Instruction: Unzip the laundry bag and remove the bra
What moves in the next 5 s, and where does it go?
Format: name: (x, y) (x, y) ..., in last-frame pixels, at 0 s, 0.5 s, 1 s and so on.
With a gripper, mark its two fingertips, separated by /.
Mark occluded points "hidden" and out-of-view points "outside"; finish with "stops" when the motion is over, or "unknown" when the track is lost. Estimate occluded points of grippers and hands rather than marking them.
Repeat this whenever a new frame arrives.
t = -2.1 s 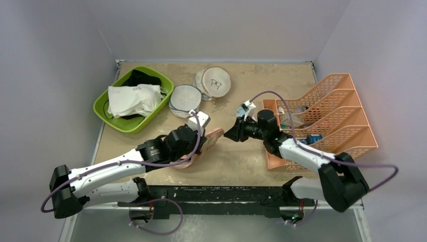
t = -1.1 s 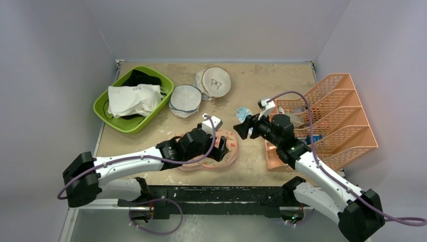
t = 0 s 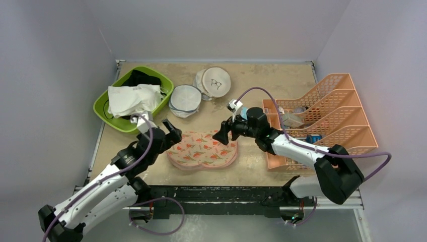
pink floral mesh laundry bag: (203, 150) (203, 150) (203, 150) (202, 150) (202, 149) (202, 150) (201, 152) (204, 148) (216, 144) (222, 141) (222, 142)
robot's left gripper: (163, 140)/(180, 131) (162, 153)/(173, 144) (171, 151)/(174, 148) (174, 146)/(175, 145) (175, 137)/(175, 136) (173, 137)/(174, 136) (160, 135)/(170, 124) (155, 133)/(170, 122) (163, 135)/(179, 126) (182, 141)/(197, 135) (184, 143)/(198, 139)
robot's right gripper: (213, 136)/(222, 127) (211, 136)/(219, 127) (211, 137)/(219, 127) (201, 151)/(209, 136) (197, 164)/(203, 147) (204, 149)/(205, 148) (199, 149)/(199, 149) (215, 125)/(215, 125) (231, 119)/(231, 119) (242, 120)/(244, 119) (241, 115)/(250, 111)

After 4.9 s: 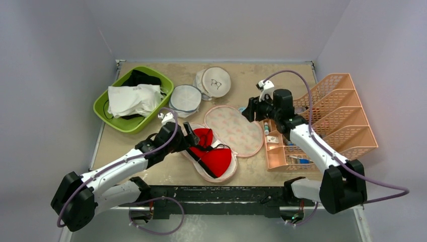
red bra with black straps: (208, 153) (208, 153) (208, 153) (208, 153) (209, 153) (209, 150) (207, 144) (187, 110) (184, 99) (164, 86) (149, 80)
robot's left gripper: (184, 143)/(199, 139) (181, 140)/(192, 138) (183, 139)/(191, 138) (182, 142)/(191, 140) (182, 143)/(189, 142) (186, 140)/(187, 140) (187, 123)/(188, 123) (185, 96)/(185, 96) (174, 73)/(175, 73) (154, 56)/(155, 56) (144, 54)/(144, 53)
robot's right gripper: (242, 113)/(251, 109) (238, 118)/(247, 111) (235, 125)/(242, 119) stops

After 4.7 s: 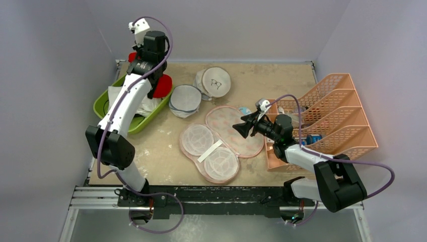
red bra with black straps: (151, 77) (148, 83) (139, 90) (136, 93) (137, 95) (138, 96) (141, 96) stops
robot's left gripper: (147, 54)/(148, 54) (137, 68)/(138, 67) (119, 80)/(119, 80) (112, 89)/(113, 89) (118, 104)/(118, 103) (115, 111)/(121, 104) (107, 99)/(120, 80) (141, 81)/(154, 70) (153, 78)/(166, 70) stops
robot's right gripper: (233, 125)/(240, 118) (233, 125)/(240, 117) (233, 125)/(240, 117) (233, 125)/(239, 118) (234, 124)/(241, 115) (234, 125)/(241, 117) (234, 126)/(242, 119) (239, 113)/(250, 110) (244, 120)/(258, 117) (243, 123)/(250, 121) (249, 113)/(249, 112)

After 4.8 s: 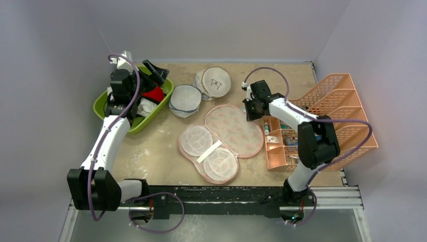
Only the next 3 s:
pink floral mesh laundry bag: (222, 142) (231, 131) (225, 138) (219, 140) (217, 142) stops
robot's right gripper: (248, 119)/(248, 119) (250, 107)/(251, 107) (224, 128)/(224, 127) (207, 144)/(207, 143) (203, 156)/(207, 152) (205, 134)/(216, 125) (267, 89)/(290, 85)

